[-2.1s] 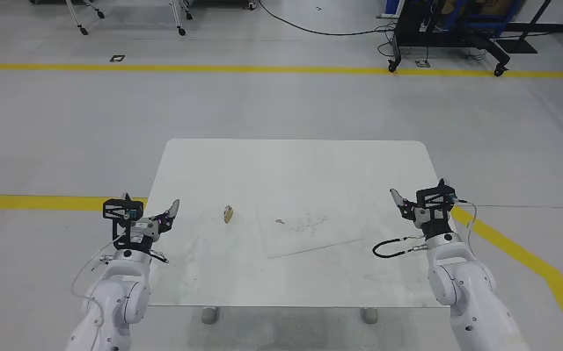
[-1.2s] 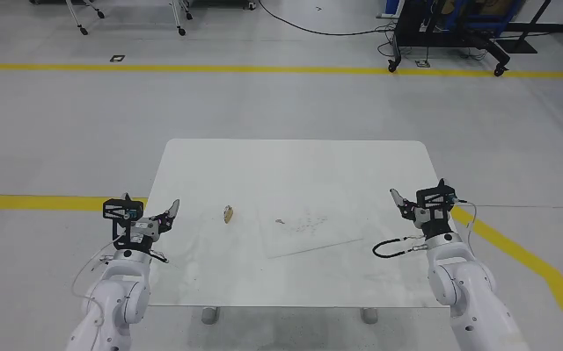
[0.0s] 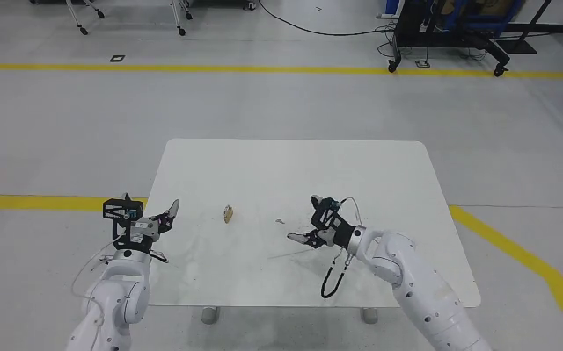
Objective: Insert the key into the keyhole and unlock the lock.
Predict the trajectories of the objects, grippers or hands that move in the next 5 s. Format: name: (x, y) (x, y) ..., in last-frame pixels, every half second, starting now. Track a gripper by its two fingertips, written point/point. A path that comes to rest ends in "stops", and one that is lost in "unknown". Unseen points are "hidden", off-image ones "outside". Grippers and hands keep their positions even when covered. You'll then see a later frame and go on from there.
small silver key: (280, 221) hidden hidden hidden hidden hidden hidden hidden hidden (306, 182) (302, 179)
clear plastic sheet: (309, 225) (309, 225) (309, 224) (308, 220) (308, 218) (308, 218) (311, 218) (316, 217) (320, 217) (330, 216) (332, 216)
robot's left gripper: (126, 196)/(183, 202) (126, 196)/(183, 202) (126, 196)/(183, 202) (126, 196)/(183, 202) (141, 189)/(196, 201) (234, 192)/(264, 236) (249, 202)/(273, 247) (255, 202)/(278, 244) (265, 209)/(283, 252) (240, 178)/(271, 215) (213, 168)/(251, 195)
robot's right gripper: (288, 240)/(312, 199) (272, 249)/(280, 209) (276, 222)/(276, 220) (273, 210)/(273, 209) (273, 209)/(274, 209) (273, 209)/(274, 209) (279, 202)/(279, 202) (281, 203)/(281, 203) (284, 198)/(284, 198) (303, 178)/(303, 178) (298, 178)/(298, 178)

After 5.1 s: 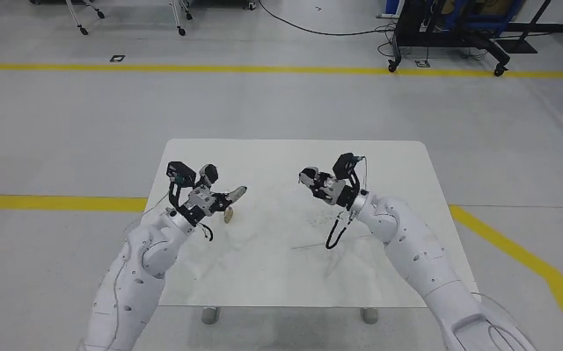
small silver key: (301, 179) (290, 176) (281, 176) (278, 177) (275, 177) (274, 178) (276, 175) (289, 164) (298, 159) stops
robot's left gripper: (214, 167)/(247, 191) (247, 163)/(234, 171) (272, 177)/(269, 180) (273, 179)/(272, 181) (271, 179)/(270, 179) (268, 175)/(268, 175) (268, 174)/(268, 174) (257, 170)/(252, 172) (217, 145)/(224, 161) (203, 198)/(231, 232) (216, 201)/(242, 229)
robot's right gripper: (299, 175)/(299, 175) (292, 169)/(292, 169) (284, 167)/(284, 167) (279, 169)/(279, 169) (276, 172)/(276, 172) (274, 180)/(274, 180) (270, 184)/(270, 184) (300, 164)/(300, 164) stops

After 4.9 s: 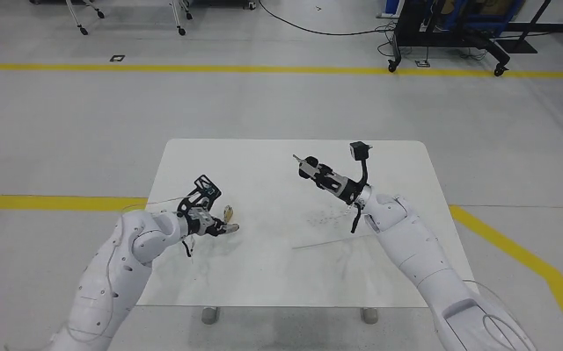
small silver key: (298, 159) (298, 159) (298, 159) (298, 159) (298, 157) (296, 153) (296, 151) (296, 151) (296, 151) (298, 153) (312, 166)
brass padlock: (228, 214) (230, 214) (229, 216) (231, 211) (239, 196) (248, 191) (255, 191) (270, 185) (286, 182) (285, 180) (292, 174)
robot's left gripper: (213, 201)/(240, 230) (225, 207)/(237, 219) (232, 209)/(232, 209) (230, 209)/(231, 209) (236, 190)/(237, 190) (251, 188)/(251, 188) (256, 184)/(256, 184) (276, 178)/(276, 178) (292, 177)/(292, 177) (290, 177)/(290, 176) (297, 167)/(297, 166)
robot's right gripper: (299, 164)/(300, 164) (300, 164)/(300, 164) (299, 164)/(300, 164) (299, 164)/(300, 164) (300, 164)/(300, 164) (296, 162)/(296, 162) (297, 156)/(297, 156) (297, 156)/(297, 156) (297, 156)/(297, 156) (297, 157)/(297, 157) (323, 167)/(323, 168)

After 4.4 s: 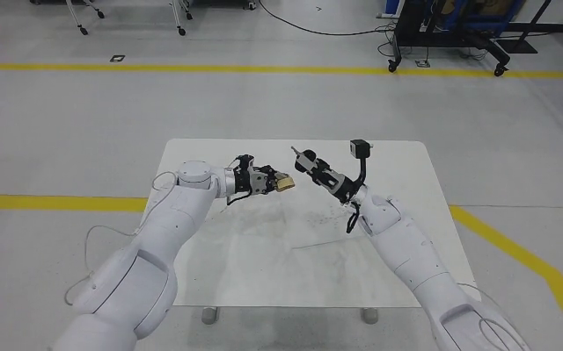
small silver key: (296, 151) (309, 164) (323, 176) (314, 183) (310, 179) (309, 176) (310, 178) (307, 178) (307, 177) (310, 174) (310, 169)
brass padlock: (284, 182) (290, 175) (296, 169) (299, 161) (299, 162) (300, 164) (301, 166) (300, 167) (302, 168) (304, 167) (303, 162)
robot's left gripper: (290, 177)/(290, 176) (294, 167)/(294, 167) (301, 165)/(302, 165) (306, 153)/(306, 153) (305, 156)/(305, 156) (305, 158)/(305, 158) (307, 161)/(307, 161) (307, 162)/(307, 162) (308, 164)/(308, 163) (309, 164)/(309, 164) (306, 158)/(306, 157)
robot's right gripper: (297, 156)/(297, 156) (317, 160)/(317, 160) (323, 180)/(323, 180) (316, 183)/(316, 183) (310, 181)/(310, 181) (309, 180)/(309, 180) (310, 180)/(310, 180) (304, 182)/(304, 182) (307, 180)/(307, 180) (309, 174)/(309, 175) (318, 160)/(319, 187)

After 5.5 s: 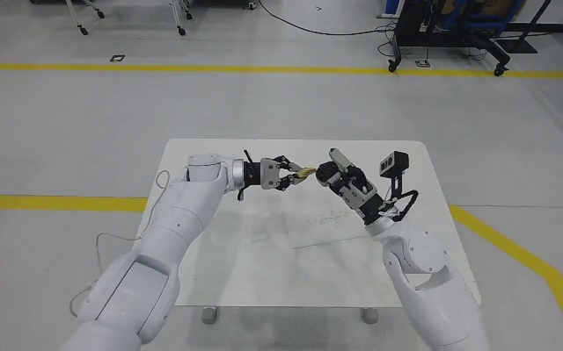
brass padlock: (304, 172) (303, 175) (302, 171) (304, 164) (306, 165) (305, 167) (306, 167) (306, 165) stops
robot's left gripper: (309, 170)/(309, 169) (310, 172)/(310, 171) (309, 165)/(309, 165) (311, 158)/(311, 158) (313, 160)/(313, 159) (313, 161)/(313, 161) (313, 162)/(313, 161) (314, 159)/(315, 159) (308, 146)/(308, 146) (306, 149)/(307, 148) (308, 155)/(309, 155)
robot's right gripper: (334, 149)/(320, 168) (312, 162)/(312, 162) (314, 162)/(314, 162) (309, 171)/(300, 186) (311, 169)/(304, 181) (310, 173)/(308, 176) (308, 174)/(308, 175) (305, 178)/(304, 179) (320, 162)/(311, 175) (326, 157)/(313, 192) (304, 190)/(325, 205)

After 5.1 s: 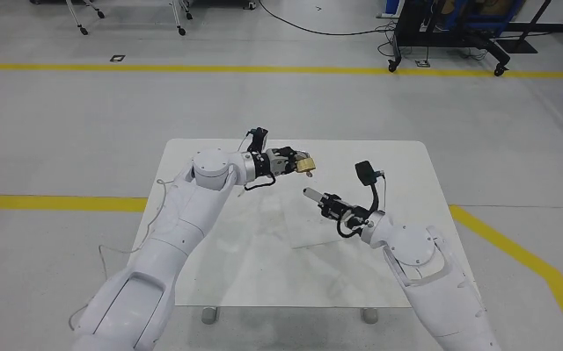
small silver key: (309, 173) (308, 173) (309, 174) (310, 174) (315, 172) (320, 171) (320, 172) (319, 174) (316, 181) (314, 186) hidden
brass padlock: (304, 162) (304, 163) (304, 164) (305, 164) (308, 163) (312, 162) (312, 162) (311, 164) (310, 170) (311, 183) (318, 207)
robot's left gripper: (309, 155)/(309, 155) (308, 155)/(308, 155) (309, 157)/(309, 157) (310, 157)/(310, 157) (311, 159)/(311, 159) (312, 159)/(312, 159) (312, 159)/(312, 159) (312, 158)/(312, 157) (310, 156)/(311, 155) (316, 172)/(317, 172) (323, 208)/(324, 208)
robot's right gripper: (304, 190)/(325, 205) (294, 196)/(326, 180) (296, 201)/(328, 170) (302, 187)/(313, 178) (306, 181)/(310, 178) (319, 173)/(319, 173) (323, 172)/(323, 172) (313, 176)/(316, 175) (307, 180)/(363, 157) (329, 166)/(393, 153) (329, 166)/(393, 153)

